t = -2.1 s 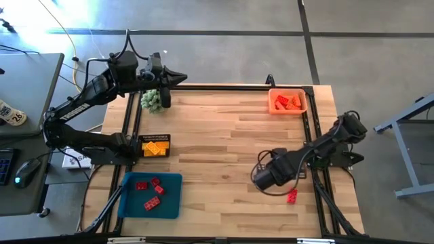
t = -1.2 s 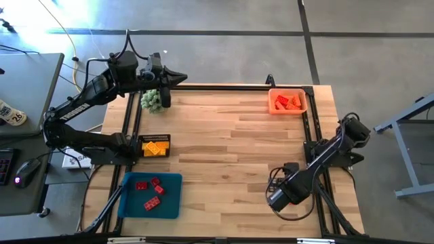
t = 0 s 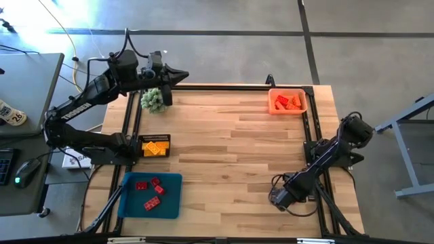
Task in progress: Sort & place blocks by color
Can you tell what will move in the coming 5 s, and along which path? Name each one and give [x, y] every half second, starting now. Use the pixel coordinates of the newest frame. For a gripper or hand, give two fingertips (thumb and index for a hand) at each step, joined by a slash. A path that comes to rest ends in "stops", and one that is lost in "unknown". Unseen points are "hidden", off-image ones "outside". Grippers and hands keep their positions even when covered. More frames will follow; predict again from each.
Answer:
long red block: hidden hidden hidden [235, 157] [223, 141] [217, 127] [209, 114] [204, 107] [202, 101] stops
robot's left gripper: [189, 74]/[189, 74] [197, 77]/[197, 77] [201, 84]/[201, 87] [200, 82]/[202, 89] [201, 87]/[201, 94] [201, 96]/[199, 104] [204, 98]/[199, 108] [204, 97]/[199, 108] [205, 94]/[200, 105] [211, 93]/[207, 104] [210, 94]/[208, 99]
robot's right gripper: [286, 200]/[295, 201] [275, 197]/[280, 197] [252, 179]/[256, 179] [232, 163]/[236, 162] [221, 147]/[225, 144] [216, 135]/[219, 131] [206, 121]/[209, 116] [203, 113]/[206, 108] [200, 108]/[202, 104] [199, 106]/[201, 101] [200, 103]/[202, 98]

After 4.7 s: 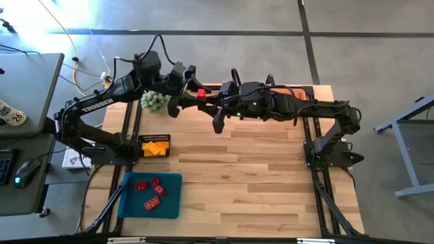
long red block: [201, 99] [201, 98] [188, 112] hidden [140, 174] [143, 185] hidden hidden [150, 188] stops
robot's left gripper: [211, 92]/[207, 102] [210, 95]/[208, 100] [198, 105]/[198, 109] [165, 140]/[166, 144] [153, 162]/[155, 166] [154, 185]/[157, 189] [147, 187]/[151, 192] [148, 187]/[152, 194] [163, 165]/[165, 172] [171, 138]/[170, 146] [171, 136]/[170, 145]
robot's right gripper: [199, 106]/[201, 101] [199, 103]/[203, 95] [207, 97]/[212, 85] [213, 80]/[220, 70] [221, 66]/[228, 57] [225, 60]/[233, 51] [227, 62]/[235, 54] [227, 62]/[235, 54] [220, 72]/[226, 63] [214, 84]/[219, 76] [210, 90]/[217, 85]

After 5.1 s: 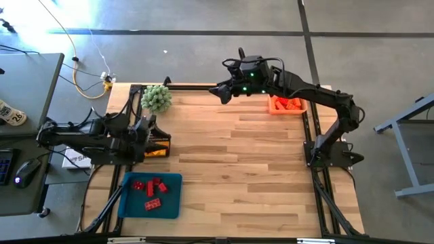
robot's left gripper: [171, 138]/[169, 147] [166, 139]/[164, 148] [168, 139]/[166, 148] [169, 135]/[168, 143] [171, 130]/[172, 138] [170, 128]/[172, 134] stops
robot's right gripper: [210, 91]/[217, 86] [209, 99]/[216, 93] [213, 101]/[219, 94] [248, 91]/[254, 82] [270, 103]/[275, 95] [277, 117]/[280, 110] [273, 127]/[276, 121] [271, 129]/[274, 122] [271, 134]/[272, 127] stops

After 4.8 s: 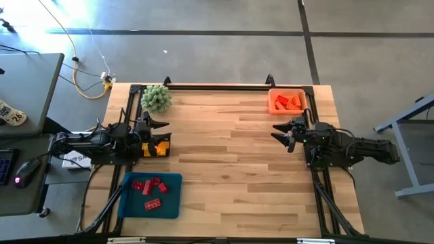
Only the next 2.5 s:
human hand: outside outside [0, 191]/[5, 186] [7, 181]/[18, 173] [12, 174]/[26, 164] [12, 174]/[26, 165]

